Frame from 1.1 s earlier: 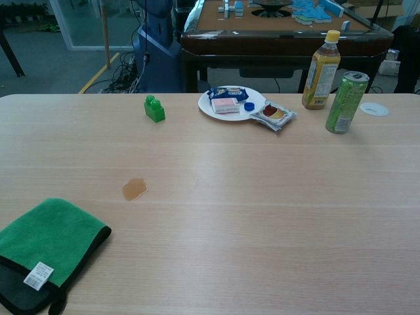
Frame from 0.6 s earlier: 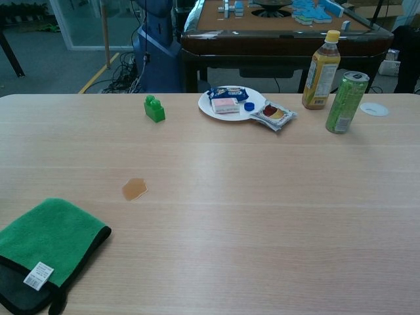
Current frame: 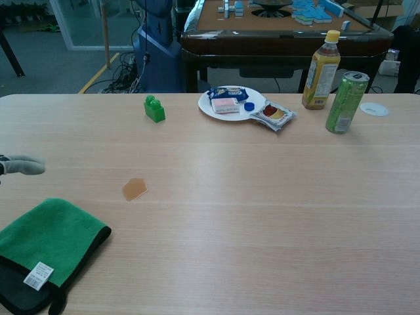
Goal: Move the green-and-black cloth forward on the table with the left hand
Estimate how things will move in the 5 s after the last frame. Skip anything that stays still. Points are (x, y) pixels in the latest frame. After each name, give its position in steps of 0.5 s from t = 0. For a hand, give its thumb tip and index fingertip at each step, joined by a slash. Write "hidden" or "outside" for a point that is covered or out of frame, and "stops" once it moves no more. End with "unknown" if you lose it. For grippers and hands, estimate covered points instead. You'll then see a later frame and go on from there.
green-and-black cloth: (46, 255) (46, 255) (46, 256) (45, 254) (76, 200) (102, 188) (131, 188) (148, 190) (105, 185) (121, 192) (128, 216)
left robot hand: (0, 242)/(43, 169) (7, 268)/(74, 194) (9, 278)/(72, 215) (30, 264)/(48, 230) (73, 207)/(80, 179) (100, 194)/(105, 171) (128, 192)/(133, 169) (144, 195)/(148, 172) (102, 191)/(107, 169) (117, 199)/(125, 175) (124, 224)/(136, 198)

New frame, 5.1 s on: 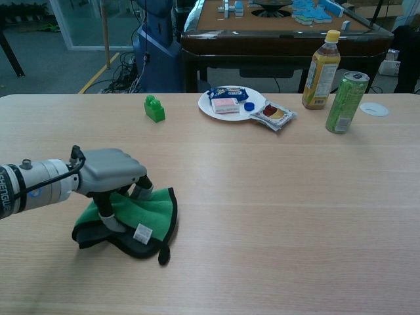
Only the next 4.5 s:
green-and-black cloth: (128, 221) (123, 193) (125, 187) (125, 211) (103, 191) (97, 145) (111, 142) (118, 155) stops
left robot hand: (124, 230)/(137, 203) (120, 200)/(128, 175) (124, 195)/(130, 170) (123, 221)/(135, 191) (102, 199)/(113, 168) (98, 152)/(102, 124) (108, 138)/(117, 103) (89, 136)/(108, 83) (47, 134)/(66, 73) outside

